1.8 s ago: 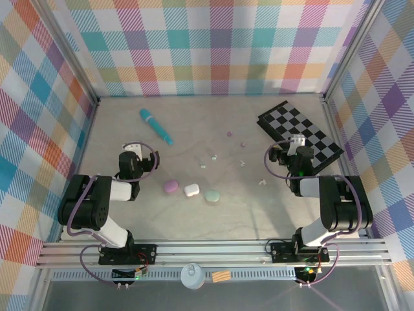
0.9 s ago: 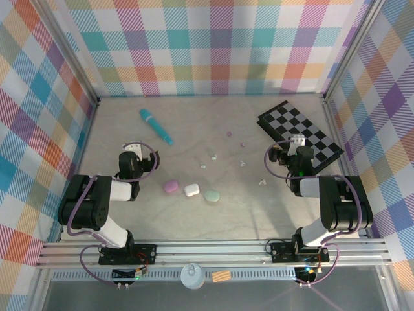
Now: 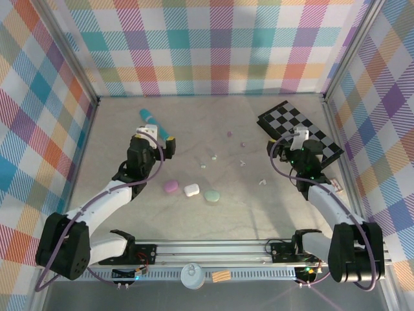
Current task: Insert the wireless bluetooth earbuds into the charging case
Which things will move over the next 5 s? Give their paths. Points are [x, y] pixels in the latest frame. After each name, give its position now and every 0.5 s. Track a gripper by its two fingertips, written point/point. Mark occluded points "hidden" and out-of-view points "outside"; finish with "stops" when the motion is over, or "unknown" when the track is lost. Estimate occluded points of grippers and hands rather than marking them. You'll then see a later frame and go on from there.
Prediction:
mint green charging case: [212, 196] [212, 196] [212, 196] [212, 196] [211, 195] [214, 187] [223, 165] [222, 169] [220, 173] stops
robot's left gripper: [145, 135]/[169, 138] [149, 150]/[172, 148] [143, 155]/[165, 150] [137, 158]/[160, 153] [137, 159]/[160, 154] [142, 157]/[164, 153] [189, 155]/[205, 167] [214, 171]/[219, 192] [220, 173]/[221, 190] [222, 173]/[223, 184] [223, 174]/[223, 184]
robot's right gripper: [271, 141]/[293, 140] [224, 176]/[236, 157] [212, 207]/[214, 186] [211, 203]/[212, 188] [215, 203]/[215, 192] [218, 196]/[218, 189] [227, 170]/[229, 163] [226, 174]/[227, 167] [224, 180]/[224, 172] stops

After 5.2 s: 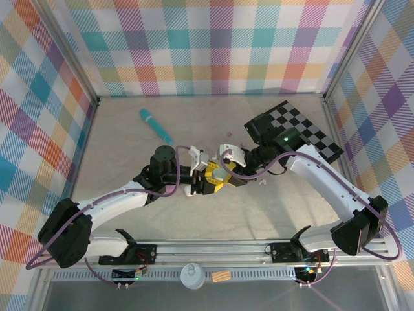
mint green charging case: [220, 174] [219, 173] [219, 172] [218, 170] [218, 167] [219, 167] [220, 165] [221, 164] [219, 161] stops
robot's left gripper: [223, 174]/[223, 184] [223, 172]/[224, 184] [224, 172]/[224, 183] [223, 171]/[223, 181] [223, 168]/[223, 176] [224, 168]/[224, 176] [225, 167]/[225, 175] [226, 166]/[226, 174] [225, 164]/[225, 172] stops
robot's right gripper: [226, 181]/[226, 174] [226, 180]/[226, 173] [226, 179]/[226, 172] [226, 177]/[226, 171] [227, 175]/[227, 170] [230, 176]/[231, 164] [222, 172]/[223, 160] [221, 171]/[221, 159] [221, 167]/[222, 155] stops

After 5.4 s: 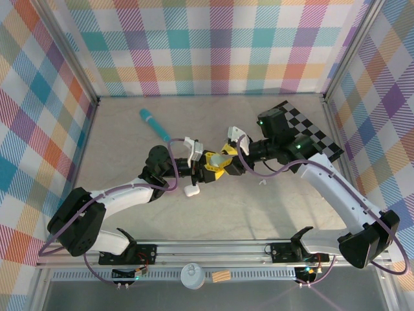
robot's left gripper: [224, 162]/[224, 170] [223, 163]/[223, 171] [223, 164]/[223, 172] [223, 164]/[223, 172] [223, 164]/[223, 172] [223, 157]/[223, 178] [222, 161]/[223, 179] [222, 162]/[223, 176] [222, 161]/[223, 175] [223, 160]/[223, 171] [223, 160]/[223, 170]
robot's right gripper: [221, 165]/[223, 153] [222, 161]/[224, 148] [222, 153]/[226, 141] [222, 157]/[225, 146] [222, 154]/[222, 153] [225, 150]/[225, 149] stops

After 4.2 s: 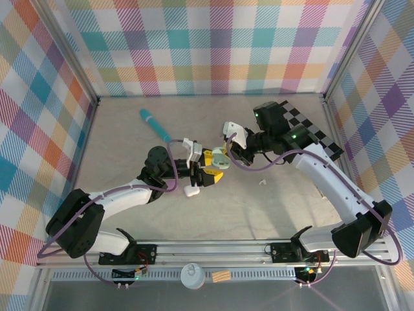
robot's left gripper: [222, 160]/[223, 173] [223, 160]/[223, 170] [223, 159]/[223, 171] [222, 159]/[223, 168] [223, 158]/[223, 169] [223, 158]/[224, 167] [223, 158]/[224, 166] [223, 157]/[224, 168] [223, 159]/[224, 168] [223, 159]/[223, 168] [217, 157]/[218, 165]
robot's right gripper: [223, 152]/[223, 151] [224, 151]/[224, 151] [223, 150]/[224, 149] [224, 149]/[224, 148] [224, 149]/[224, 148] [224, 149]/[224, 148] [224, 150]/[224, 148] [223, 151]/[224, 150] [223, 151]/[223, 150] [222, 155]/[223, 146] [228, 151]/[233, 134]

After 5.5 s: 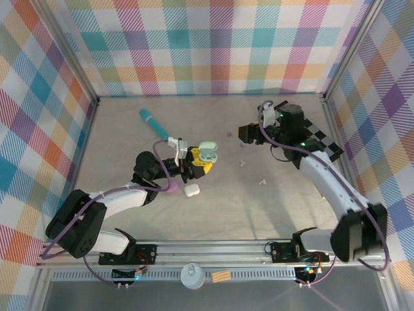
mint green charging case: [208, 152] [196, 147] [183, 141] [176, 139] stops
robot's left gripper: [210, 154]/[211, 162] [199, 149]/[202, 157] [183, 143]/[186, 149] [178, 141]/[182, 148] stops
robot's right gripper: [238, 130]/[248, 126] [219, 149]/[227, 149] [207, 158]/[214, 159] [208, 156]/[214, 158] [208, 155]/[215, 158] [204, 147]/[211, 148] [205, 154]/[213, 154] [208, 155]/[215, 156] [213, 150]/[221, 151] [210, 166]/[217, 169] [212, 165]/[219, 168]

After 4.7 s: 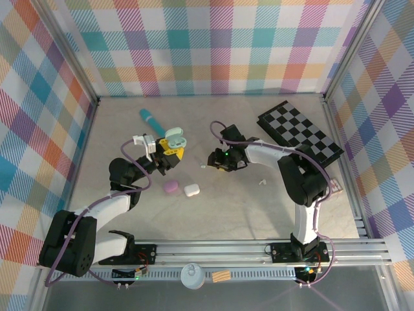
mint green charging case: [176, 138] [175, 138] [175, 138] [175, 138] [176, 138] [176, 138] [173, 136] [168, 133] [156, 124] [147, 122] [146, 122]
robot's left gripper: [178, 140]/[182, 147] [178, 140]/[182, 147] [178, 140]/[182, 147] [178, 140]/[182, 147] [178, 140]/[182, 147] [178, 141]/[182, 148] [178, 141]/[182, 148] [171, 135]/[175, 141] [159, 128]/[164, 133] [148, 125]/[154, 129] [148, 125]/[154, 129]
robot's right gripper: [210, 165]/[217, 167] [213, 162]/[220, 165] [213, 154]/[220, 157] [213, 154]/[219, 157] [212, 153]/[217, 156] [210, 153]/[215, 156] [210, 155]/[216, 158] [212, 152]/[219, 154] [208, 146]/[215, 146] [204, 153]/[211, 151] [207, 155]/[213, 152]

